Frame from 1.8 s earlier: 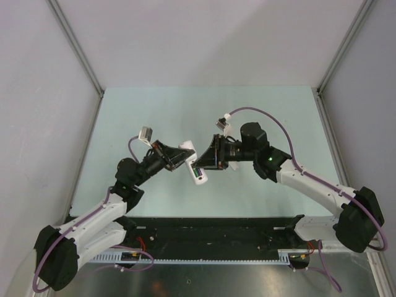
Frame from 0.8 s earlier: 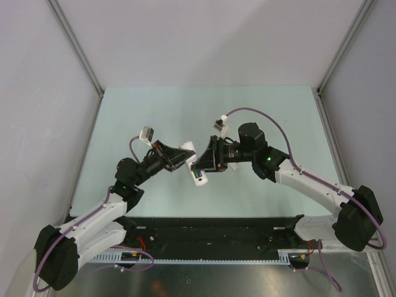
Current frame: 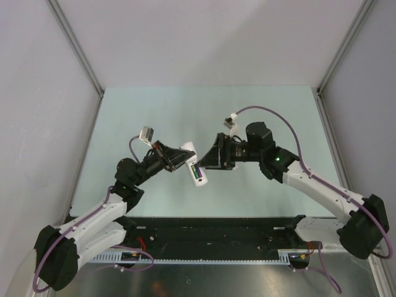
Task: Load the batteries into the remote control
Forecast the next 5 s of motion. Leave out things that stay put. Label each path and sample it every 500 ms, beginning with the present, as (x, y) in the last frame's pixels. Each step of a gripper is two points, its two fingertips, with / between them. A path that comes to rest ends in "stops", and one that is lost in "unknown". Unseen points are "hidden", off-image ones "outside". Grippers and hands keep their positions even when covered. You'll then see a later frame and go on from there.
white remote control: (194, 164) (191, 174) (189, 182) (189, 183) (189, 184) (189, 184) (190, 182) (195, 166) (196, 163) stops
white battery cover: (233, 164) (233, 164) (233, 164) (233, 164) (233, 164) (233, 164) (232, 162) (219, 160) (207, 167) (202, 170) (200, 170)
robot's left gripper: (194, 152)/(194, 151) (193, 160)/(193, 159) (191, 170)/(191, 170) (191, 172)/(191, 172) (191, 173)/(192, 172) (192, 173)/(192, 173) (193, 171)/(193, 170) (197, 155)/(197, 155) (198, 154)/(199, 154) (194, 150)/(195, 149) (194, 151)/(195, 150)
robot's right gripper: (198, 164)/(205, 166) (224, 144)/(235, 147) (232, 161)/(241, 161) (230, 163)/(240, 161) (229, 164)/(238, 162) (230, 164)/(234, 163) (229, 162)/(234, 162) (218, 160)/(223, 158) (208, 167)/(213, 164) (201, 174)/(206, 172) (198, 170)/(203, 168)

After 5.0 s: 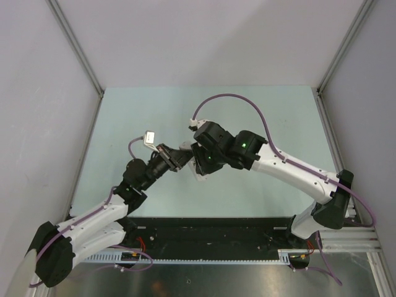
white remote control: (194, 161) (194, 161) (195, 162) (195, 163) (191, 166) (181, 174) (179, 177) (179, 179) (179, 178) (178, 175) (178, 173)
white battery cover: (200, 170) (199, 170) (211, 200) (223, 232) (225, 239) (225, 239) (225, 239) (225, 239) hidden hidden (215, 160)
robot's left gripper: (194, 151)/(195, 150) (194, 151)/(195, 151) (195, 152)/(196, 152) (195, 153)/(196, 152) (191, 155)/(193, 155) (180, 163)/(181, 163) (178, 167)/(180, 167) (179, 169)/(181, 169) (179, 168)/(180, 168) (177, 165)/(178, 164) (177, 162)/(179, 162)
robot's right gripper: (198, 170)/(203, 168) (198, 168)/(203, 166) (200, 166)/(200, 166) (202, 161)/(203, 161) (225, 176)/(233, 174) (215, 236)/(222, 229) (217, 242)/(226, 232) (221, 243)/(225, 239) (224, 230)/(224, 230) (217, 166)/(217, 166) (214, 154)/(214, 154)

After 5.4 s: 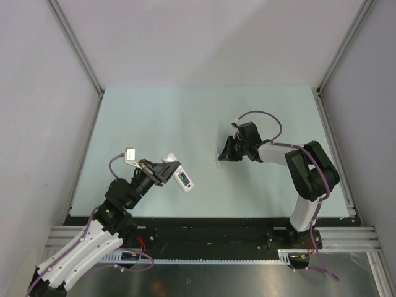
white remote control: (178, 173) (178, 173) (178, 173) (179, 174) (179, 174) (179, 174) (179, 175) (181, 173) (188, 162) (191, 158) (192, 159)
white battery cover: (218, 160) (220, 161) (220, 161) (220, 161) (220, 161) (220, 161) (221, 162) (222, 164) (218, 171) hidden hidden
robot's left gripper: (177, 162)/(179, 162) (178, 162)/(179, 162) (178, 163)/(179, 163) (179, 164)/(180, 164) (178, 164)/(180, 164) (179, 164)/(180, 164) (178, 164)/(180, 164) (181, 165)/(183, 164) (187, 151)/(189, 150) (194, 145)/(196, 145) (193, 148)/(194, 148)
robot's right gripper: (219, 158)/(219, 159) (222, 157)/(230, 159) (210, 162)/(224, 160) (215, 163)/(227, 162) (216, 163)/(224, 161) (216, 161)/(223, 160) (217, 161)/(221, 160) (220, 162)/(225, 161) (221, 172)/(226, 169) (211, 174)/(215, 171) (201, 171)/(205, 167)

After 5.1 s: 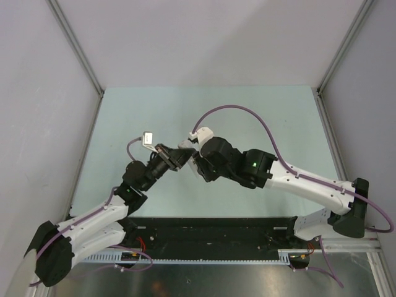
white remote control: (192, 160) (194, 161) (196, 163) (198, 166) stops
robot's left gripper: (193, 148)/(194, 148) (192, 149)/(193, 149) (197, 154)/(198, 152) stops

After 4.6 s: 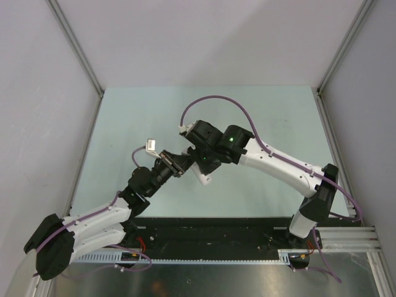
white remote control: (197, 167) (197, 166) (196, 167) (198, 169) (199, 170) (197, 170) (197, 170) (197, 170) (198, 160) (181, 160) (174, 154)
white battery cover: (202, 174) (202, 175) (201, 176) (202, 178) (202, 180) (201, 180) (200, 180) (200, 180) (201, 170) (182, 169) (174, 161)
robot's left gripper: (196, 156)/(197, 155) (196, 156)/(197, 155) (197, 156)/(197, 155) (199, 160)/(200, 159) (200, 159)/(200, 158) (199, 159)/(199, 159) (199, 159)/(199, 159) (199, 159)/(199, 158) (200, 151)/(201, 151) (181, 152)/(184, 151) (172, 145)/(175, 145)
robot's right gripper: (203, 171)/(205, 169) (205, 166)/(207, 165) (213, 163)/(228, 158) (206, 167)/(218, 165) (196, 178)/(204, 174) (198, 179)/(199, 179) (197, 179)/(201, 177) (199, 175)/(205, 173) (214, 168)/(228, 167) (232, 166)/(249, 165) (235, 166)/(252, 164)

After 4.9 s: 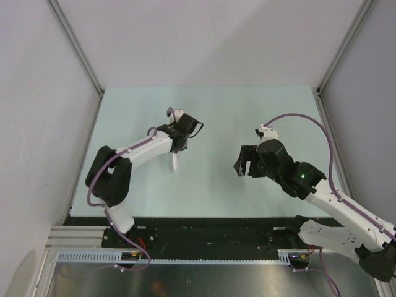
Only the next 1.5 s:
robot's left gripper: (172, 146)/(175, 146) (173, 144)/(176, 144) (171, 146)/(182, 147) (159, 132)/(182, 129)
robot's right gripper: (235, 166)/(252, 164) (241, 164)/(258, 163) stops

